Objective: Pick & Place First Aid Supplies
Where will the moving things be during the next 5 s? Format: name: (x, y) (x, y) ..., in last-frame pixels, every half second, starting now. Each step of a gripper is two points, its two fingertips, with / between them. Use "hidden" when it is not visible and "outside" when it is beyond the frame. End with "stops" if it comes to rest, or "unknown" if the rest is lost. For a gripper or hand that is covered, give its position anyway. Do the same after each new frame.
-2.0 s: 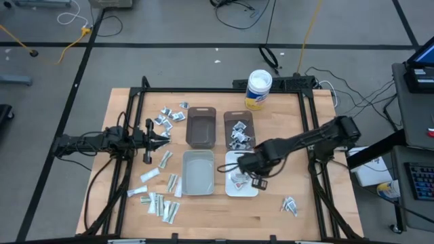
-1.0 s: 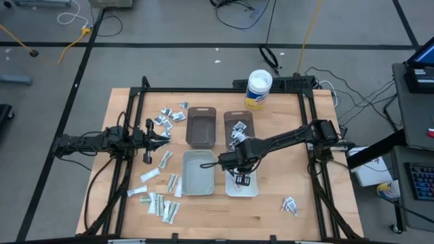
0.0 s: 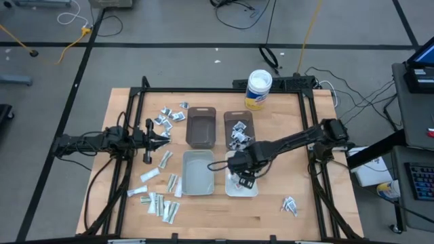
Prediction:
robot's right gripper: (249, 174)/(253, 163) (271, 187)/(279, 179) (283, 196)/(292, 190) (280, 203)/(288, 198) (277, 206)/(285, 201) (281, 200)/(282, 199) (280, 188)/(280, 188) (267, 176)/(267, 176) (249, 168)/(249, 168) (236, 173)/(236, 173) (235, 177)/(236, 175)

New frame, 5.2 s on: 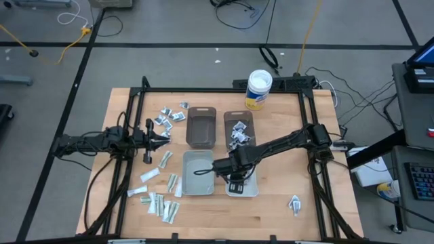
robot's right gripper: (235, 179)/(236, 172) (243, 177)/(249, 169) (267, 186)/(275, 181) (285, 199)/(294, 196) (290, 203)/(296, 196) (301, 207)/(296, 198) (291, 212)/(285, 203) (291, 207)/(287, 200) (290, 204)/(290, 204) (282, 189)/(282, 189) (261, 172)/(261, 172)

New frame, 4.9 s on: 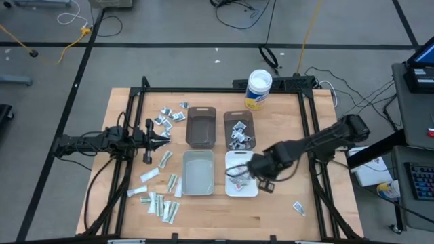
robot's right gripper: (267, 174)/(267, 174) (243, 168)/(243, 168) (239, 172)/(239, 172) (236, 174)/(238, 167) (234, 172)/(241, 167) (247, 177)/(254, 172) (277, 195)/(284, 189) (302, 209)/(309, 203) (300, 214)/(306, 208) (300, 215)/(304, 211) (299, 211)/(299, 211)

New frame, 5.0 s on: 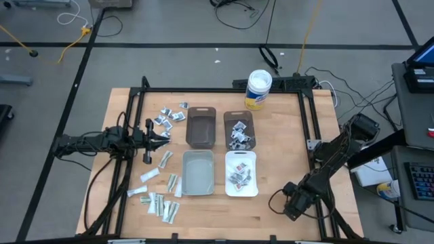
robot's right gripper: (299, 211)/(299, 211) (304, 194)/(304, 194) (284, 179)/(284, 179) (245, 172)/(245, 172) (240, 175)/(240, 175) (240, 178)/(241, 176) (238, 175)/(239, 162) (256, 148)/(257, 134) (269, 133)/(273, 122) (272, 130)/(277, 119) (273, 127)/(278, 116)

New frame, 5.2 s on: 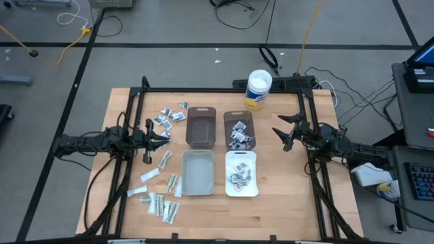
robot's left gripper: (170, 139)/(170, 141) (169, 137)/(169, 139) (161, 120)/(162, 122) (157, 124)/(161, 130) (152, 128)/(157, 138) (156, 133)/(161, 142) (159, 133)/(164, 143) (161, 136)/(165, 145) (162, 139)/(164, 144) (163, 141)/(163, 142) (152, 138)/(152, 138)

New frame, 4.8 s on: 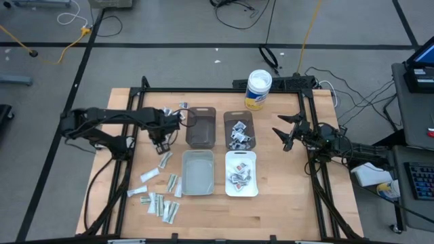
robot's left gripper: (158, 140)/(158, 140) (151, 133)/(151, 133) (177, 122)/(177, 122) (193, 125)/(193, 125) (197, 130)/(197, 131) (196, 126)/(199, 136) (187, 117)/(192, 128) (174, 127)/(179, 138) (153, 137)/(163, 145) (150, 139)/(162, 144) (152, 141)/(163, 146)

